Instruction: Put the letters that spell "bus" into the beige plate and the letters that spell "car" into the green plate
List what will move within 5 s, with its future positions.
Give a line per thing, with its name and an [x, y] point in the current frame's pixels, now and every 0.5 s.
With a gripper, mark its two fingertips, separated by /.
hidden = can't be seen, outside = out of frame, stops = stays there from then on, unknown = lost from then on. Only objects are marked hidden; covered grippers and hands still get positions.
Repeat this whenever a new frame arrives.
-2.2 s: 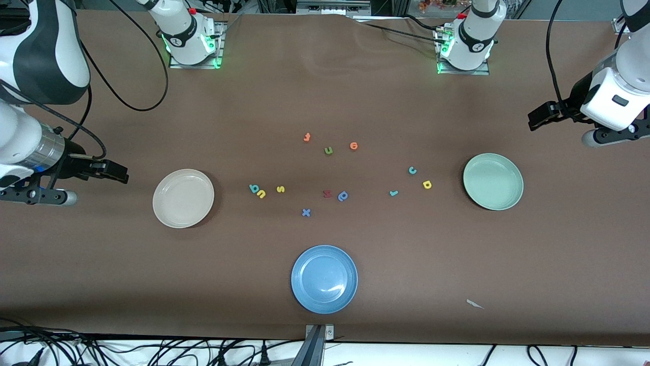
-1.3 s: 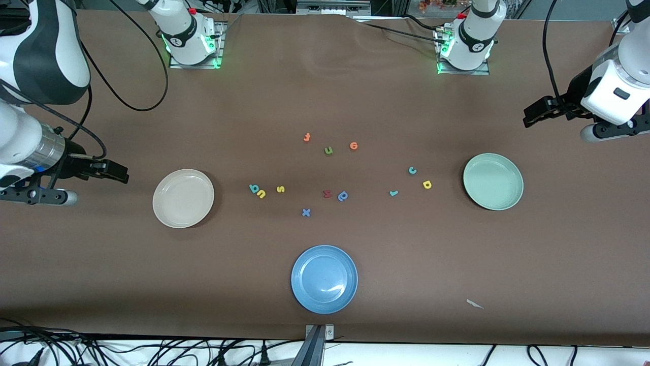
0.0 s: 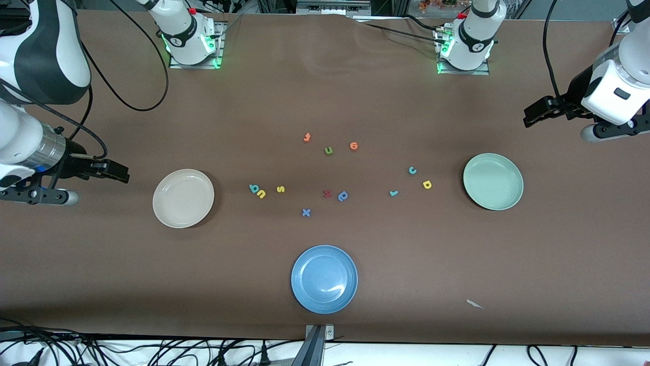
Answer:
robot's right gripper: [91, 177]/[127, 180] [92, 177]/[127, 180] [92, 177]/[127, 180] [92, 177]/[127, 180] [92, 177]/[127, 180] [92, 177]/[127, 180] [92, 177]/[127, 180] [92, 177]/[127, 180] [92, 177]/[127, 180] [92, 177]/[127, 180] [113, 177]/[149, 178]

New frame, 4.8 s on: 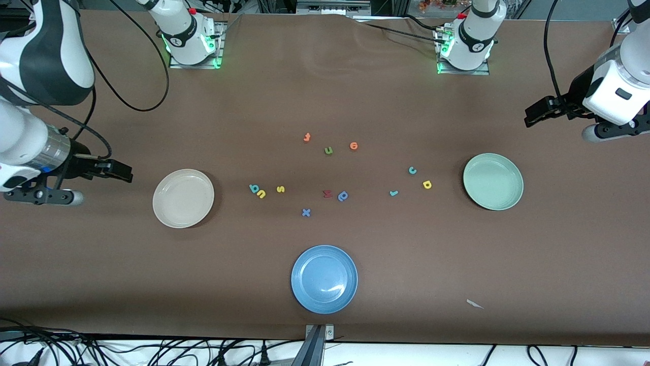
teal letter b: [254, 188] [254, 188] [254, 188] hidden hidden hidden hidden hidden hidden hidden [160, 196]
robot's left gripper: [527, 122]/[565, 115] [525, 122]/[563, 115] [520, 121]/[558, 115] [510, 130]/[547, 124] [472, 155]/[503, 151] [449, 160]/[479, 160] [434, 165]/[461, 166] [416, 181]/[442, 182] [418, 189]/[443, 188] [417, 189]/[442, 188] [420, 180]/[445, 179]
robot's right gripper: [96, 177]/[131, 179] [153, 178]/[188, 174] [205, 189]/[235, 182] [233, 179]/[258, 171] [241, 185]/[263, 176] [244, 189]/[261, 181] [247, 188]/[261, 182] [251, 187]/[257, 184] [246, 186]/[249, 185] [200, 191]/[204, 191] [159, 190]/[162, 190]

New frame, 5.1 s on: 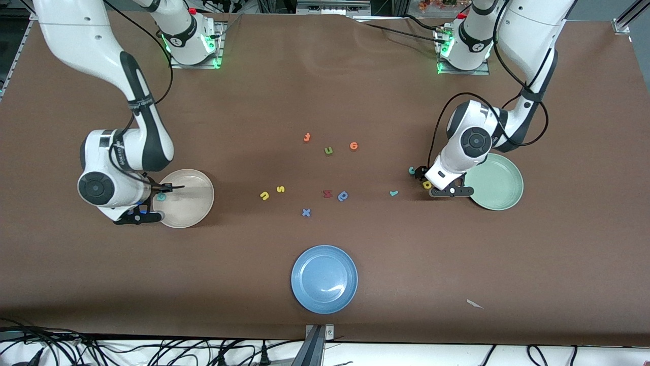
yellow letter a: [428, 184] [428, 184] [428, 184] [428, 184] [428, 184] [428, 184] [428, 184] hidden hidden [466, 177] hidden
robot's left gripper: [421, 177]/[446, 177] [421, 177]/[447, 176] [421, 177]/[446, 177] [420, 177]/[445, 176] [419, 180]/[444, 180] [422, 181]/[439, 181] [422, 181]/[437, 181] [424, 182]/[432, 182] [425, 184]/[433, 184] [455, 180]/[463, 180] [478, 166]/[486, 167]
robot's right gripper: [159, 189]/[162, 189] [160, 190]/[170, 189] [169, 194]/[197, 193] [216, 190]/[244, 187] [246, 190]/[272, 185] [255, 191]/[274, 187] [257, 193]/[274, 188] [256, 197]/[273, 192] [259, 199]/[273, 195] stops

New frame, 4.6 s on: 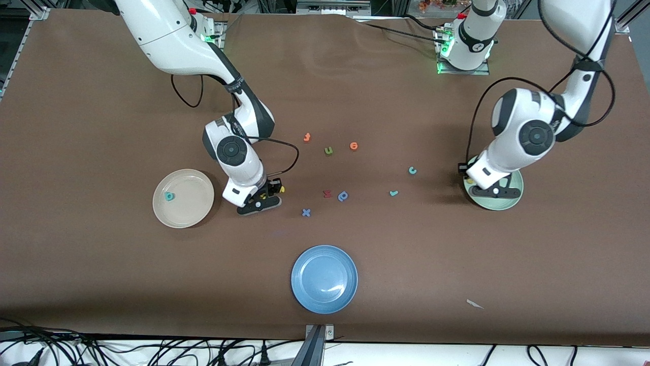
yellow letter u: [264, 195] hidden hidden hidden hidden hidden hidden [181, 194] stops
robot's left gripper: [465, 175]/[474, 176] [480, 166]/[488, 166] [479, 167]/[488, 168] [473, 167]/[496, 170] [430, 169]/[456, 172] [407, 170]/[431, 173] [400, 168]/[422, 171] [404, 170]/[416, 172] [405, 170]/[413, 171] [432, 181]/[441, 183] [468, 182]/[477, 184]
robot's right gripper: [259, 199]/[272, 195] [261, 199]/[268, 197] [240, 201]/[248, 199] [191, 199]/[200, 199] [178, 197]/[187, 196] [179, 200]/[205, 198] [229, 185]/[256, 189] [263, 183]/[289, 184] [272, 184]/[291, 184] [274, 187]/[289, 187] [275, 188]/[289, 188]

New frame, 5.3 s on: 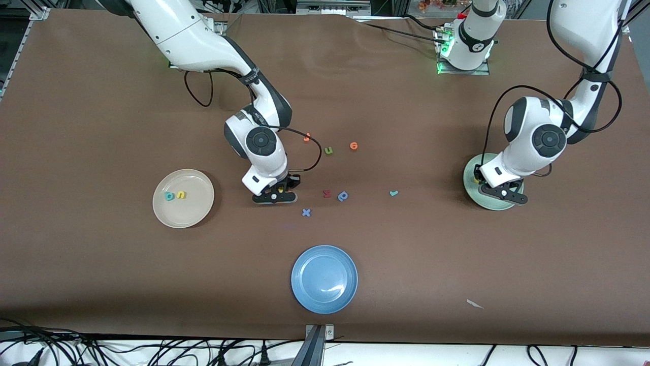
yellow letter s: [280, 189] hidden hidden hidden hidden hidden [203, 194] stops
robot's left gripper: [481, 181]/[490, 184] [476, 178]/[499, 185] [446, 177]/[469, 184] [406, 178]/[429, 183] [383, 181]/[404, 186] [385, 185]/[401, 189] [385, 189]/[404, 193] [388, 190]/[400, 193] [389, 191]/[398, 193] [403, 198]/[411, 200] [467, 197]/[475, 200]
robot's right gripper: [279, 189]/[287, 189] [274, 191]/[282, 191] [225, 198]/[234, 198] [191, 195]/[200, 194] [189, 191]/[203, 190] [148, 197]/[180, 196] [97, 172]/[134, 176] [97, 169]/[134, 172] [85, 166]/[121, 170] [70, 169]/[107, 172] [72, 167]/[109, 171]

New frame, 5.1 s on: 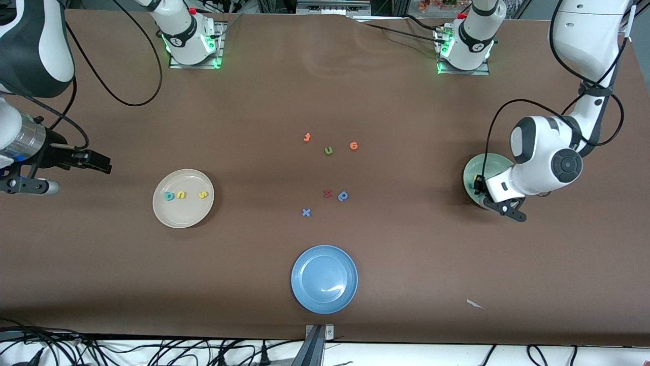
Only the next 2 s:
robot's left gripper: [477, 191]/[485, 194] [498, 173]/[509, 178] [508, 174]/[535, 186] [516, 156]/[549, 172] [555, 98]/[597, 110]

